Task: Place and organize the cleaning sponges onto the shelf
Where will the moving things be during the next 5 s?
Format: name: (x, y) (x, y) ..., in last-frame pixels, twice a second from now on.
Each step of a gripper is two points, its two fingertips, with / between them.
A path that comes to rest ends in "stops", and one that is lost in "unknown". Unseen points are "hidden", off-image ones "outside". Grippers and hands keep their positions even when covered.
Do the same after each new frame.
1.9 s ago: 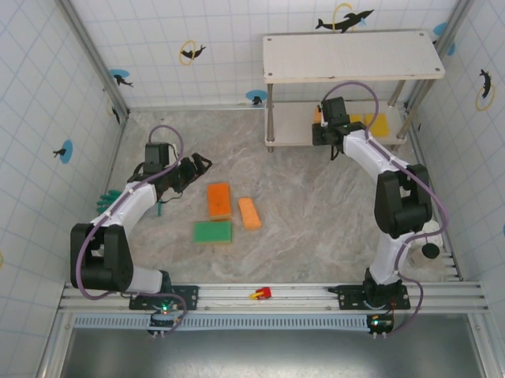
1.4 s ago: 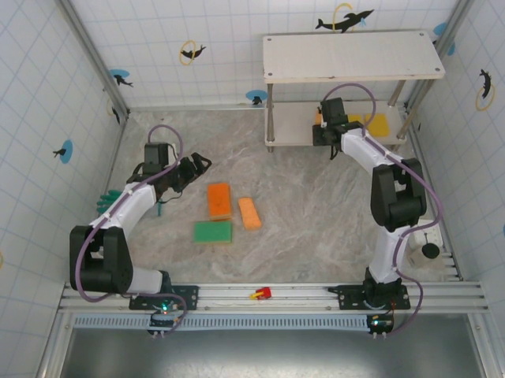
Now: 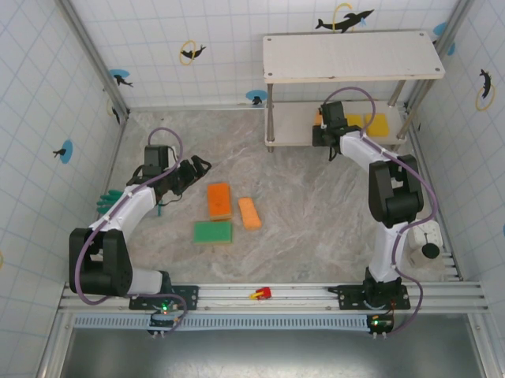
robot's right gripper: (316, 135)/(330, 134) (317, 132)/(331, 132) (316, 131)/(331, 131) (315, 132)/(331, 131) (315, 132)/(331, 132) (314, 133)/(333, 132) (313, 132)/(334, 132) (316, 136)/(338, 135) (310, 144)/(333, 142) (289, 164)/(312, 157) (269, 199)/(291, 189)

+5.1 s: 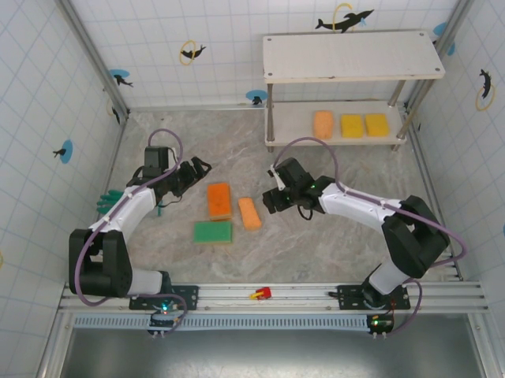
robot's right gripper: (265, 201)/(287, 191) (248, 212)/(269, 202) (239, 219)/(261, 209) (240, 220)/(262, 210) (241, 222)/(261, 212) (243, 225)/(260, 217) (246, 224)/(259, 217) (251, 219)/(263, 213) (267, 206)/(279, 203) (281, 195)/(293, 191) (292, 174)/(304, 171)

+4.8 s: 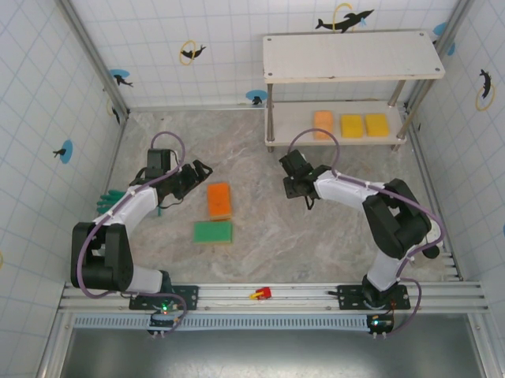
narrow light orange sponge: hidden hidden (297, 142) (298, 136) (300, 132) (301, 128) (301, 125) stops
robot's right gripper: (291, 186)/(303, 184) (293, 162)/(306, 160) (290, 152)/(302, 150) (291, 146)/(303, 144) (293, 143)/(305, 142) (295, 135)/(307, 133) (294, 133)/(307, 132) (293, 130)/(305, 129) (291, 132)/(304, 131) stops

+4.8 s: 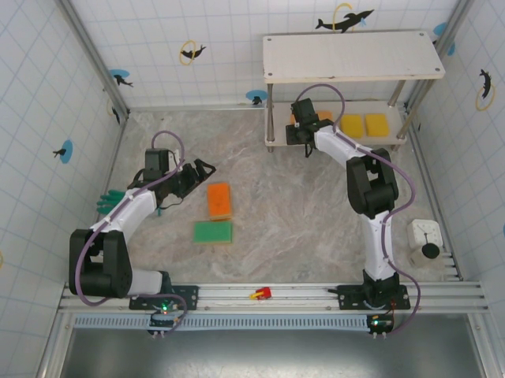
robot's left gripper: (198, 183)/(214, 170) (198, 183)/(214, 169) (198, 183)/(214, 169) (198, 183)/(214, 170) (198, 183)/(214, 170) (198, 183)/(214, 170) (193, 188)/(211, 174) (192, 189)/(210, 175) (188, 199)/(206, 183) (174, 217)/(194, 198) (168, 212)/(185, 191)
robot's right gripper: (290, 135)/(305, 133) (291, 135)/(305, 133) (290, 134)/(304, 132) (288, 134)/(305, 132) (288, 135)/(306, 133) (289, 138)/(309, 136) (287, 144)/(309, 140) (290, 151)/(312, 145) (275, 176)/(296, 165) (253, 201)/(269, 186) (222, 226)/(236, 205)

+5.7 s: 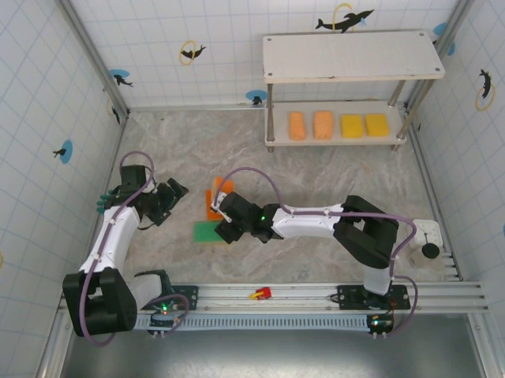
robot's left gripper: (170, 211)/(186, 191) (172, 212)/(188, 191) (173, 214)/(188, 194) (173, 215)/(189, 194) (173, 214)/(189, 194) (174, 214)/(190, 194) (174, 213)/(190, 193) (175, 214)/(191, 195) (180, 228)/(194, 207) (184, 234)/(194, 210) (189, 229)/(197, 205)
robot's right gripper: (218, 229)/(233, 210) (219, 228)/(234, 210) (216, 226)/(231, 206) (217, 244)/(227, 221) (223, 247)/(229, 224) (221, 244)/(225, 221) (220, 244)/(223, 220) (221, 242)/(224, 218) (225, 244)/(229, 221) stops

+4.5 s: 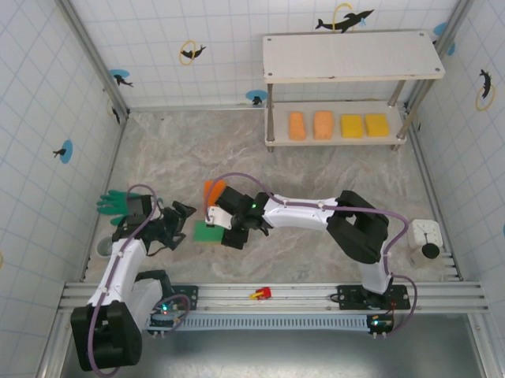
green rectangular sponge: (212, 232) (213, 232) (215, 232) (217, 232) (221, 231) stops
robot's left gripper: (184, 233)/(194, 210) (190, 229)/(197, 205) (195, 229)/(203, 205) (200, 226)/(207, 202) (206, 225)/(214, 201) (210, 218)/(219, 195) (206, 218)/(217, 195) (191, 210)/(203, 188) (192, 203)/(203, 182) (203, 206)/(214, 186) (209, 208)/(220, 188)
robot's right gripper: (226, 244)/(231, 220) (226, 243)/(231, 220) (229, 244)/(233, 220) (233, 244)/(238, 221) (235, 243)/(240, 220) stops

